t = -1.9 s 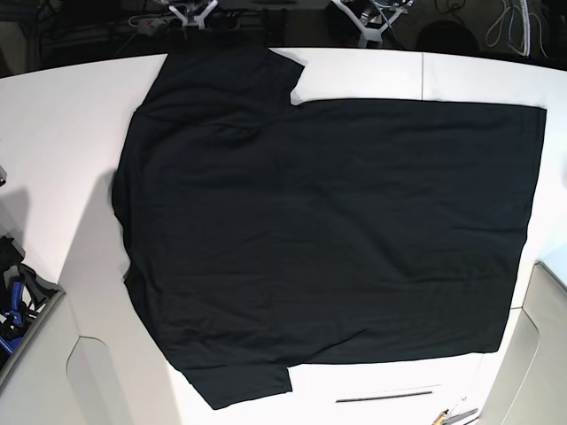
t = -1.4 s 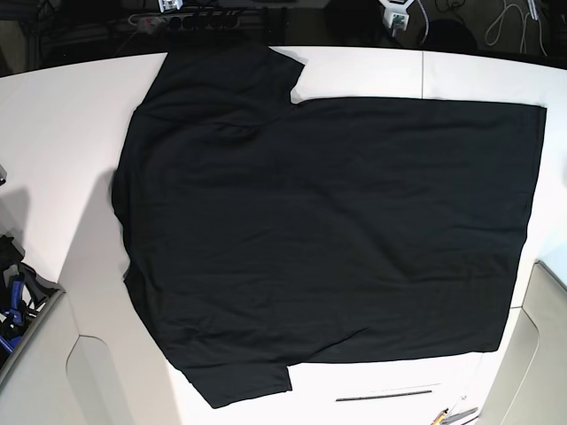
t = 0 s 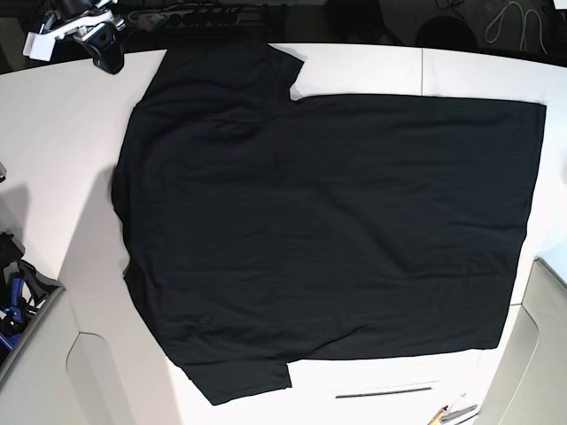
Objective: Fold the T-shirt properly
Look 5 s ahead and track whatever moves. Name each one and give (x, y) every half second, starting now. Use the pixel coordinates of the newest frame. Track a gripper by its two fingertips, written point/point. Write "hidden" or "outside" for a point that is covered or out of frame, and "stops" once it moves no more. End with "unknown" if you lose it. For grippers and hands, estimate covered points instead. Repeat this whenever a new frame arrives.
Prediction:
left gripper: (119, 72)/(112, 73) (116, 109)/(109, 111) (134, 109)/(114, 100) (130, 143)/(108, 131) (132, 136)/(110, 123) (140, 139)/(127, 135) (144, 133)/(138, 132) stops
right gripper: outside (495, 59)/(501, 63) (492, 73)/(498, 77) (492, 79)/(497, 82) (492, 79)/(497, 82) (492, 79)/(497, 82) (498, 102)/(503, 105) (518, 138)/(524, 142) (540, 139)/(545, 143) (547, 120)/(555, 125) (544, 125)/(551, 128)

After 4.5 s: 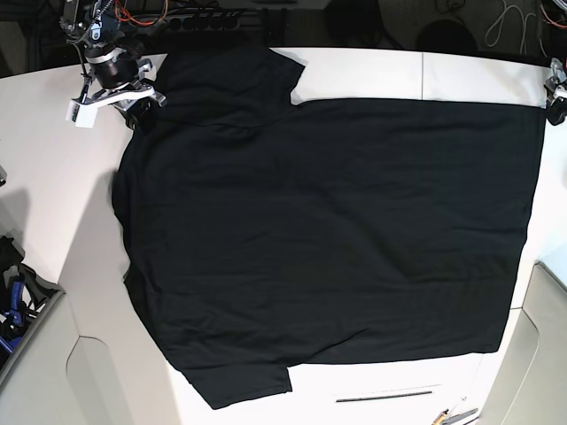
black T-shirt: (312, 226) (312, 226) (313, 225) (314, 225) (316, 216) (324, 182) (317, 190) (314, 205) (314, 212) stops
left gripper: (144, 133)/(138, 132) (144, 133)/(138, 132) (144, 133)/(139, 133) (145, 133)/(140, 134) (146, 122)/(140, 124) (135, 72)/(129, 75) (136, 118)/(130, 121) (138, 169)/(132, 171) (139, 194)/(133, 197) (146, 162)/(134, 162) (154, 122)/(136, 118)
right gripper: (547, 120)/(555, 125) (544, 125)/(551, 128) (546, 124)/(552, 128) (547, 124)/(553, 127) (555, 114)/(559, 118) outside outside outside (560, 169)/(563, 173) stops

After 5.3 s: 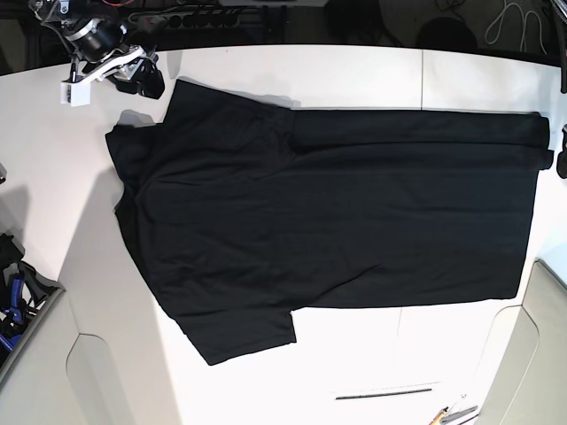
black T-shirt: (313, 211) (313, 211) (313, 212) (315, 214) (315, 215) (315, 215) (315, 211) (309, 192) (301, 175) (298, 173) (303, 168)
left gripper: (159, 97)/(137, 92) (197, 100)/(181, 99) (205, 122)/(199, 124) (228, 199)/(217, 203) (241, 257)/(207, 267) (196, 224)/(183, 228) (166, 166)/(160, 168) (154, 108)/(148, 110) (143, 89)/(136, 91) (131, 117)/(123, 119) (119, 231)/(89, 234)
right gripper: (557, 172)/(563, 178) (557, 172)/(563, 178) (557, 172)/(563, 178) (557, 172)/(563, 178) (557, 173)/(563, 179) (533, 170)/(538, 175) (519, 153)/(524, 158) (519, 135)/(525, 140) (518, 124)/(524, 129) (514, 116)/(520, 120) (529, 126)/(535, 130)

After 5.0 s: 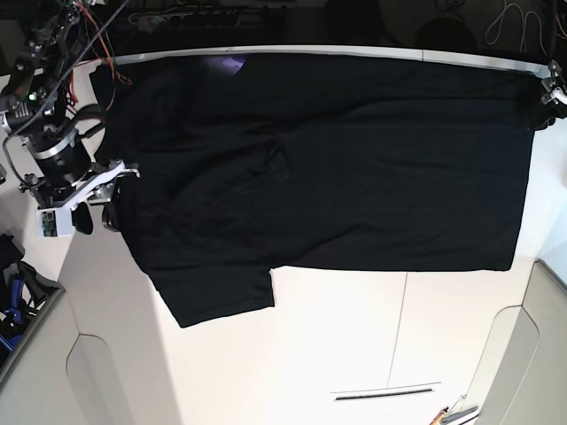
black T-shirt: (303, 168) (303, 168) (303, 168) (303, 168) (303, 168) (303, 168) (303, 168) (305, 169) (309, 171) (308, 158) (300, 135)
left gripper: (119, 231)/(89, 234) (119, 251)/(94, 250) (144, 257)/(134, 259) (157, 252)/(151, 256) (157, 252)/(151, 256) (157, 253)/(151, 256) (157, 253)/(151, 257) (157, 261)/(151, 265) (157, 282)/(151, 285) (137, 234)/(130, 238) (121, 191)/(115, 195)
right gripper: (529, 126)/(535, 130) (527, 130)/(533, 135) (529, 147)/(535, 152) (523, 200)/(534, 203) (506, 252)/(525, 252) (503, 252)/(519, 255) (500, 253)/(512, 258) (500, 255)/(509, 261) (505, 261)/(512, 267) (519, 233)/(525, 238) (522, 191)/(527, 197)

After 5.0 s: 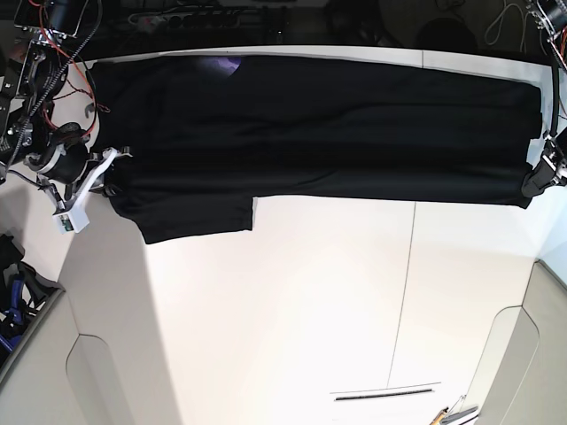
black T-shirt: (300, 135) (300, 134) (300, 134) (300, 134) (302, 132) (308, 128) stops
left gripper: (121, 191)/(115, 195) (125, 189)/(107, 195) (134, 216)/(113, 222) (146, 236)/(134, 241) (166, 226)/(159, 231) (206, 195)/(196, 199) (218, 177)/(203, 183) (222, 163)/(202, 172) (226, 149)/(200, 160) (226, 149)/(200, 160) (197, 153)/(172, 162)
right gripper: (522, 191)/(527, 197) (521, 191)/(527, 197) (521, 191)/(527, 197) (522, 193)/(528, 198) (523, 193)/(528, 198) (523, 193)/(529, 198) (525, 185)/(531, 191) (527, 175)/(533, 181) (529, 166)/(535, 171) (519, 169)/(525, 174) (500, 169)/(506, 174)

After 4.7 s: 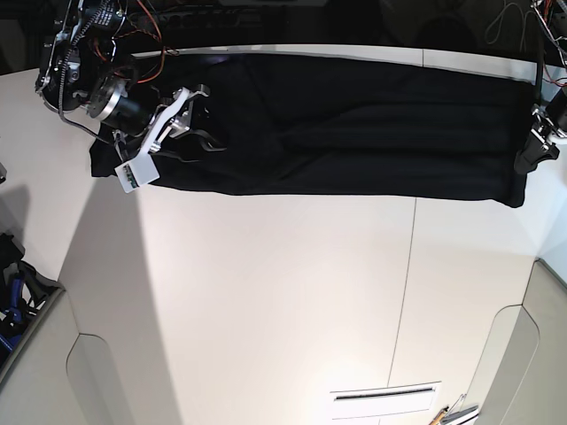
black T-shirt: (309, 127) (304, 126) (295, 126) (272, 126) (266, 125) (260, 125) (260, 124) (265, 122) (291, 128) (328, 133) (335, 142)
left gripper: (226, 149)/(200, 160) (177, 157)/(153, 163) (122, 163)/(99, 165) (61, 161)/(36, 160) (74, 151)/(54, 151) (87, 142)/(72, 143) (108, 133)/(97, 134) (134, 123)/(128, 126) (216, 145)/(210, 149) (336, 158)/(329, 162) (364, 178)/(357, 182)
right gripper: (515, 168)/(521, 174) (490, 169)/(496, 175) (454, 168)/(460, 174) (382, 162)/(391, 168) (355, 160)/(365, 169) (328, 159)/(340, 170) (341, 162)/(352, 171) (379, 168)/(389, 172) (410, 142)/(416, 147) (415, 127)/(421, 132) (415, 127)/(421, 132)

